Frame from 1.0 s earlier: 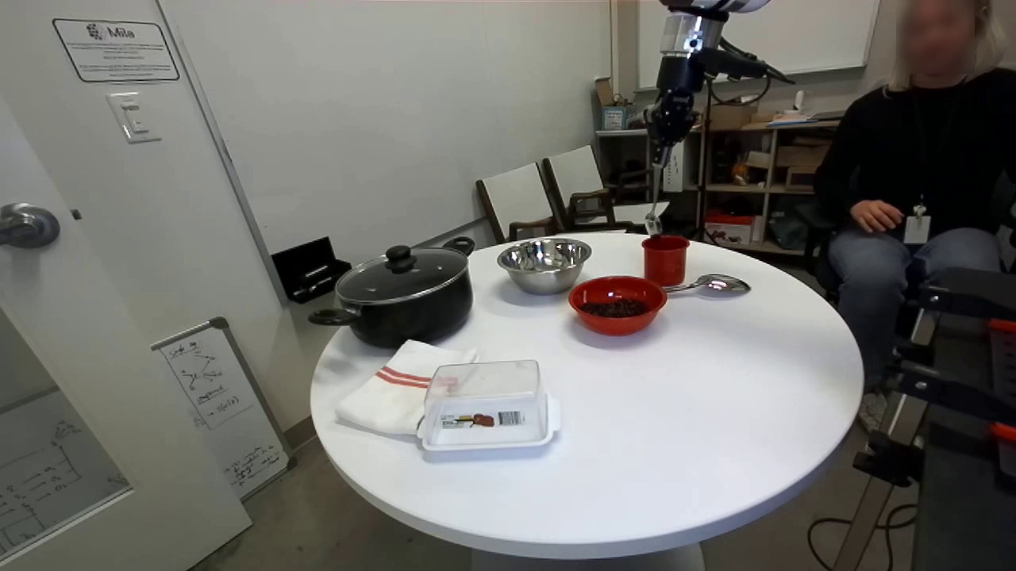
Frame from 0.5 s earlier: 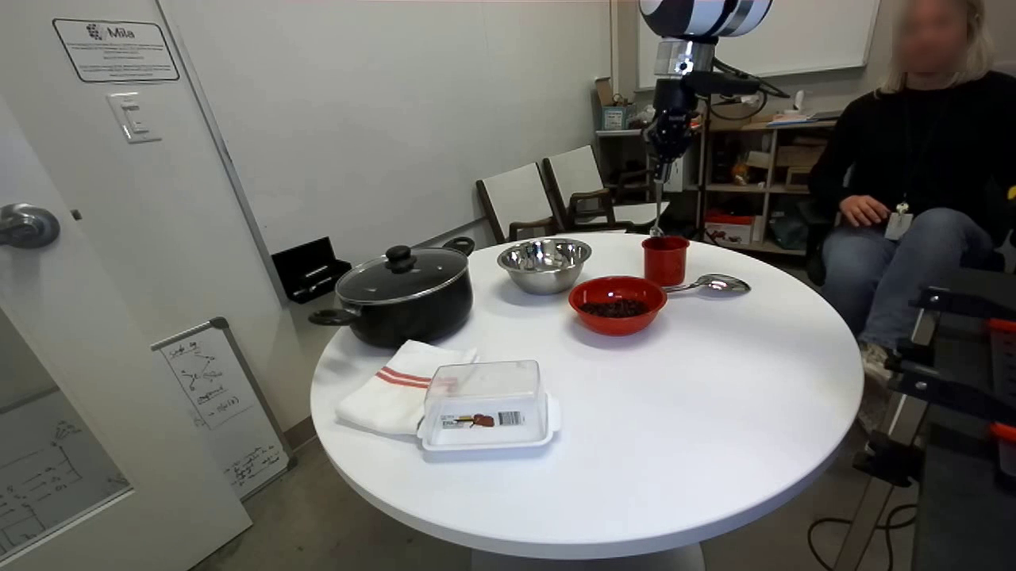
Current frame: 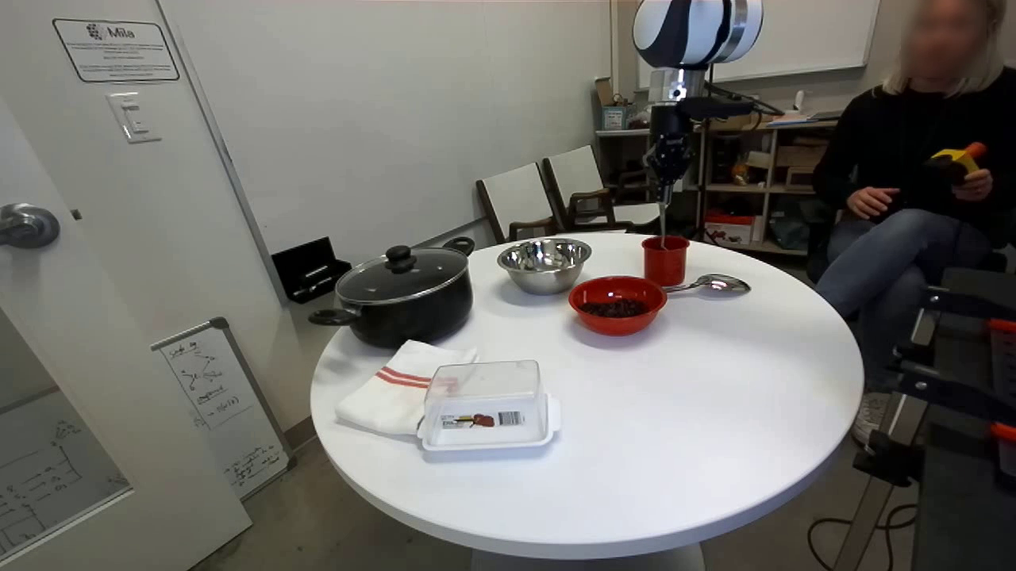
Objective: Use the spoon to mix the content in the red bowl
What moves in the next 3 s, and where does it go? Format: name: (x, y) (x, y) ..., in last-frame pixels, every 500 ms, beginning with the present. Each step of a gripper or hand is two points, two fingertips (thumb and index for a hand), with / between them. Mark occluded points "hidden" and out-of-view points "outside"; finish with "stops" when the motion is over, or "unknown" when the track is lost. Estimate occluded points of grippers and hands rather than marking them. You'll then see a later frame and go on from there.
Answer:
small metal spoon: (664, 232) (659, 235) (655, 239) (653, 243) (655, 249) stops
hand on the left: (899, 190)/(891, 201) (910, 207)/(903, 216) (921, 224)/(914, 230) (928, 234)/(922, 239) (927, 232)/(920, 238) (926, 230)/(918, 236) (906, 219)/(895, 224)
hand on the right: (970, 163)/(964, 178) (965, 183)/(957, 195) (959, 203)/(951, 213) (955, 215)/(946, 224) (953, 212)/(944, 222) (951, 210)/(942, 219) (940, 204)/(930, 215)
gripper: (665, 205)/(663, 205) (663, 211)/(662, 212) (659, 217)/(658, 218) (647, 232)/(646, 233) (651, 236)/(651, 237) (655, 233)/(652, 250) (623, 202)/(613, 222)

